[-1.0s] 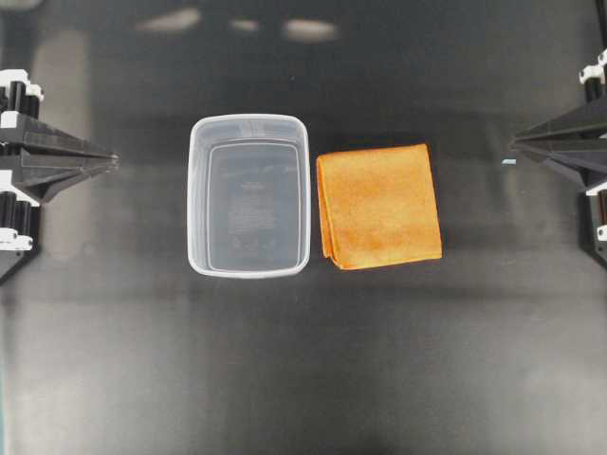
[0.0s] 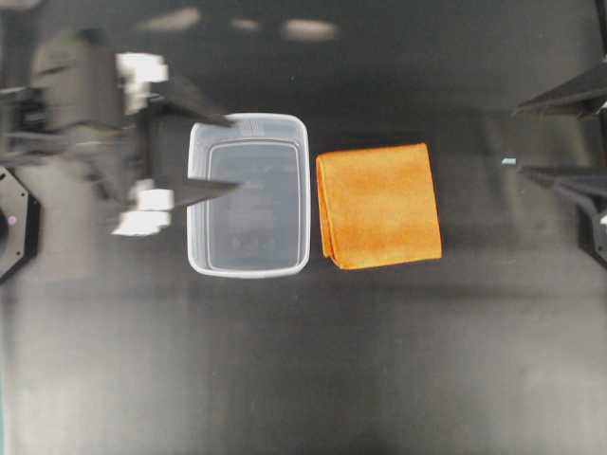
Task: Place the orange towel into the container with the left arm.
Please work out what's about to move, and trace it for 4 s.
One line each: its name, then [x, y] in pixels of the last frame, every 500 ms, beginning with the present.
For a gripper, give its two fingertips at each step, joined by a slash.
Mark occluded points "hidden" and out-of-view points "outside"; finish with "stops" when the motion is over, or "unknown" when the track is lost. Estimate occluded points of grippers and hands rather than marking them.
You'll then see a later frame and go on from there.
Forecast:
orange towel: [379, 207] [379, 207] [379, 207] [380, 210] [380, 209] [356, 188] [263, 181] [259, 192] [258, 201]
robot's left gripper: [230, 117]/[232, 190] [358, 139]/[360, 208] [386, 170]/[383, 229] [377, 183]/[374, 237] [378, 215]/[377, 224] [350, 146]/[350, 158] [253, 155]/[253, 166] [248, 181]/[247, 191] [244, 184]/[244, 195]
robot's right gripper: [529, 180]/[522, 103] [557, 163]/[551, 84] [557, 162]/[552, 84] [557, 162]/[551, 84] [557, 162]/[552, 84] [557, 162]/[552, 84] [554, 164]/[550, 86] stops

